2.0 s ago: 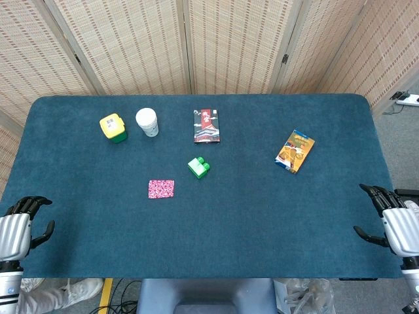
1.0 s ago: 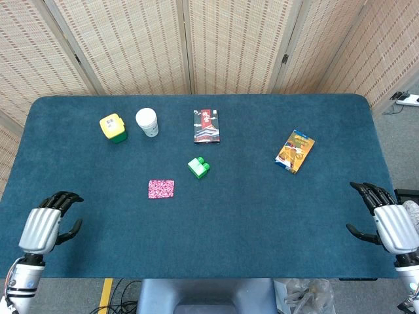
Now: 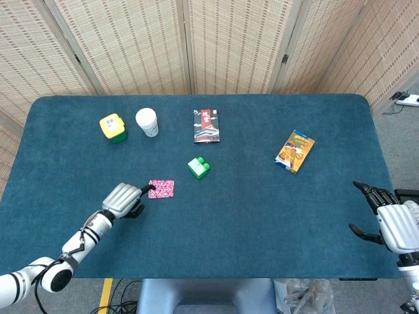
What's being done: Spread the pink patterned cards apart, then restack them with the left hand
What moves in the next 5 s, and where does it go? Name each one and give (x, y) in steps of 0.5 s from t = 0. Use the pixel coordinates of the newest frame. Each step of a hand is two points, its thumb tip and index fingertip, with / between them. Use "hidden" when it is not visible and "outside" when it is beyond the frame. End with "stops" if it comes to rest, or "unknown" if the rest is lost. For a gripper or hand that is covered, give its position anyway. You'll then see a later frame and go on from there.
pink patterned card: (161, 189) (161, 189) (162, 191) (165, 201) (167, 213) (167, 218) stops
pink patterned card: (161, 189) (161, 189) (162, 191) (165, 198) (166, 201) (166, 201) (167, 201) (171, 201) (179, 200) (185, 199) (187, 198)
left hand: (143, 206)/(155, 188) (147, 203)/(158, 185) (148, 205)/(158, 186) (150, 214)/(162, 196) (151, 220)/(164, 203) (148, 217)/(161, 201) (140, 216)/(152, 200) (146, 218)/(157, 203) (156, 218)/(166, 204) (162, 216)/(172, 203) (160, 213)/(171, 198)
right hand: (350, 225)/(354, 183) (353, 224)/(357, 183) (355, 224)/(360, 183) (356, 224)/(362, 183) (357, 225)/(363, 183) (358, 226)/(364, 184) (357, 226)/(363, 184) (358, 226)/(364, 184) (361, 226)/(368, 184) stops

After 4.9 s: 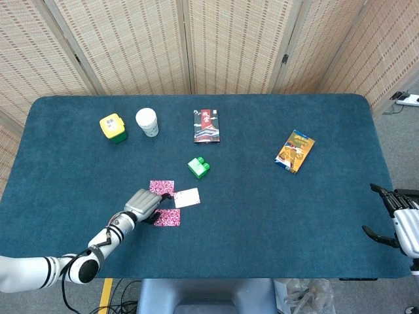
pink patterned card: (162, 188) (162, 188) (162, 188) (162, 188) (162, 188) (162, 188) (162, 188) (160, 192) (155, 199) (158, 211) (165, 217)
left hand: (160, 213)/(171, 198) (162, 213)/(173, 198) (163, 208)/(174, 191) (151, 200)/(159, 179) (154, 198)/(161, 179) (157, 197)/(162, 179) (157, 197)/(163, 179) (155, 200)/(160, 183) (150, 208)/(154, 190) (152, 220)/(157, 202) (158, 226)/(163, 207)

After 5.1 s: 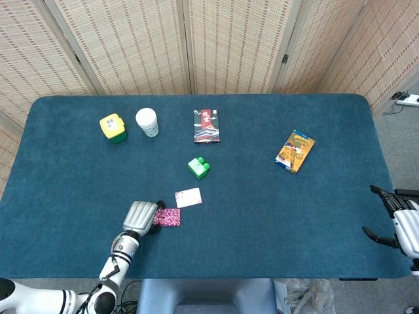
left hand: (160, 226)/(164, 207) (162, 227)/(167, 208) (163, 227)/(168, 205) (168, 220)/(174, 195) (178, 206)/(183, 184) (184, 208)/(189, 189) (185, 207)/(189, 188) (186, 207)/(190, 188) (186, 207)/(190, 188) (186, 208)/(190, 191) (185, 212)/(190, 193)

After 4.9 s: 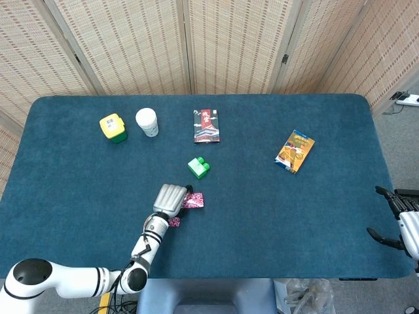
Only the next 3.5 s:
pink patterned card: (191, 201) (181, 210) (174, 217) (171, 218) (169, 218) stops
left hand: (187, 210)/(192, 192) (176, 219)/(183, 201) (168, 227)/(177, 208) (167, 228)/(175, 209) (165, 228)/(172, 208) (163, 228)/(171, 208) (158, 218)/(166, 190) (106, 201)/(108, 175)

